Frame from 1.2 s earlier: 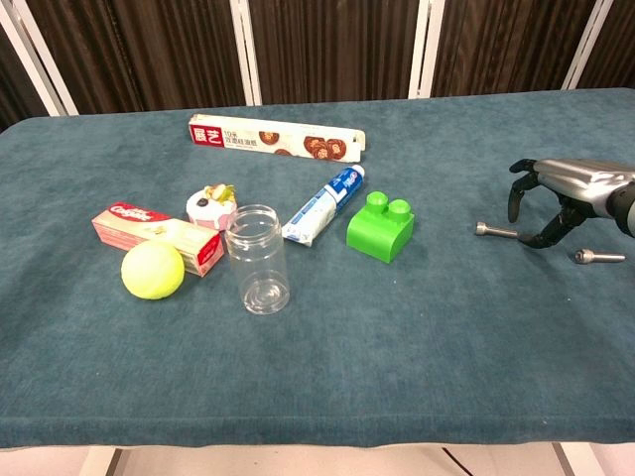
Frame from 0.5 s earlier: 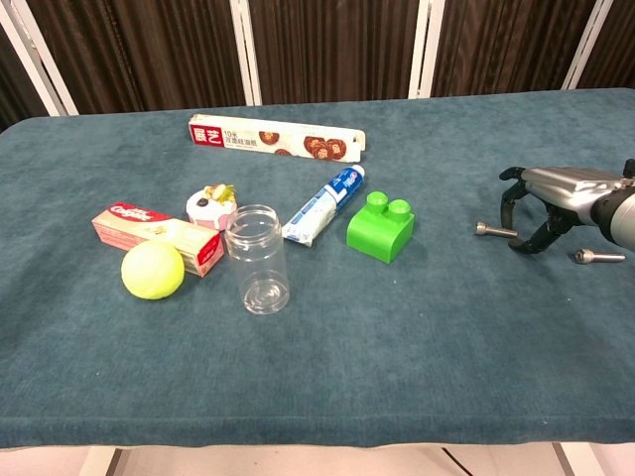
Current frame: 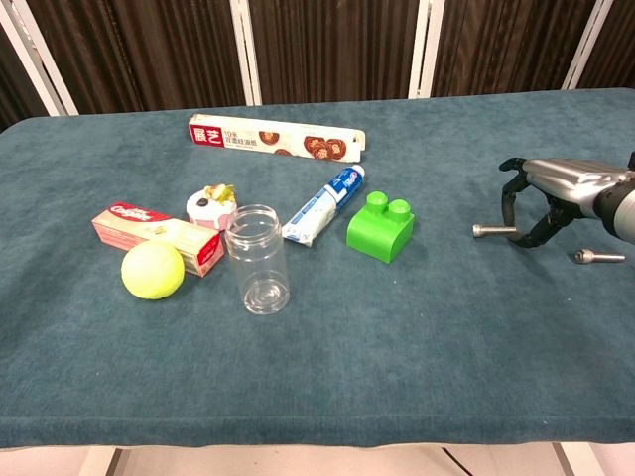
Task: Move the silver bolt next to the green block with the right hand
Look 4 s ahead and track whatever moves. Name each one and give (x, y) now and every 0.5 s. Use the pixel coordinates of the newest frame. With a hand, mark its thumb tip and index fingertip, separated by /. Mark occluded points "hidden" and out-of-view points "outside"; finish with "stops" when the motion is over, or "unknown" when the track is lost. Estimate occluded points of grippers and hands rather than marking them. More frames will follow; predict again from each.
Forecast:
silver bolt: (493, 231) (486, 222) (482, 219) (477, 217) stops
silver bolt: (598, 257) (598, 257) (598, 257) (598, 257) (598, 257) (598, 257) (598, 257) (596, 254) (582, 245)
right robot hand: (511, 237)/(510, 225) (499, 219)/(500, 208) (492, 213)/(491, 201) (501, 214)/(491, 192) (580, 228)/(564, 197) (629, 266)/(620, 243) (616, 267)/(613, 251) (615, 260)/(615, 247) (598, 242)/(597, 229)

